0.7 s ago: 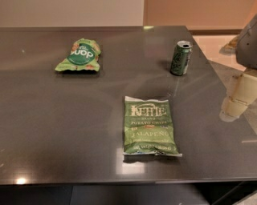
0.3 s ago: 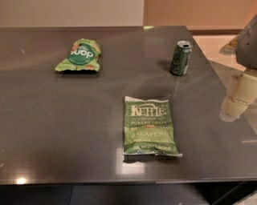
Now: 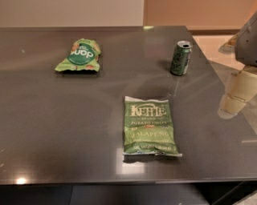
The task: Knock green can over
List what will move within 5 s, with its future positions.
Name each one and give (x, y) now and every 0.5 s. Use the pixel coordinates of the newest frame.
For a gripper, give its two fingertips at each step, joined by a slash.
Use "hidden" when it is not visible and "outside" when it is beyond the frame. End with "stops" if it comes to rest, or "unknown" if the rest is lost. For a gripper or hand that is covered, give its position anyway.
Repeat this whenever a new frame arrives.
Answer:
green soda can: (181, 58) (181, 58) (181, 58) (181, 58) (181, 58) (181, 58) (181, 58) (179, 56) (178, 54) (177, 52) (172, 52)
robot gripper: (224, 115)/(221, 50) (209, 95)/(212, 42) (197, 80)/(203, 39) (188, 67)/(195, 39) (183, 62)/(190, 42) (181, 62)/(185, 46) (178, 61)/(181, 51) (177, 59)/(180, 49) (176, 57)/(179, 48) (176, 55)/(178, 46) (172, 56)/(173, 47)

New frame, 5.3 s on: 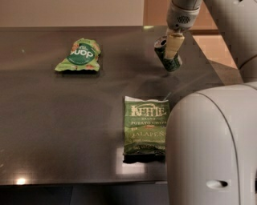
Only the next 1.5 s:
green soda can: (168, 54) (161, 62) (153, 69) (149, 74)
robot gripper: (169, 57)/(169, 49) (168, 64)/(166, 53) (168, 71)/(164, 57) (168, 75)/(163, 60)

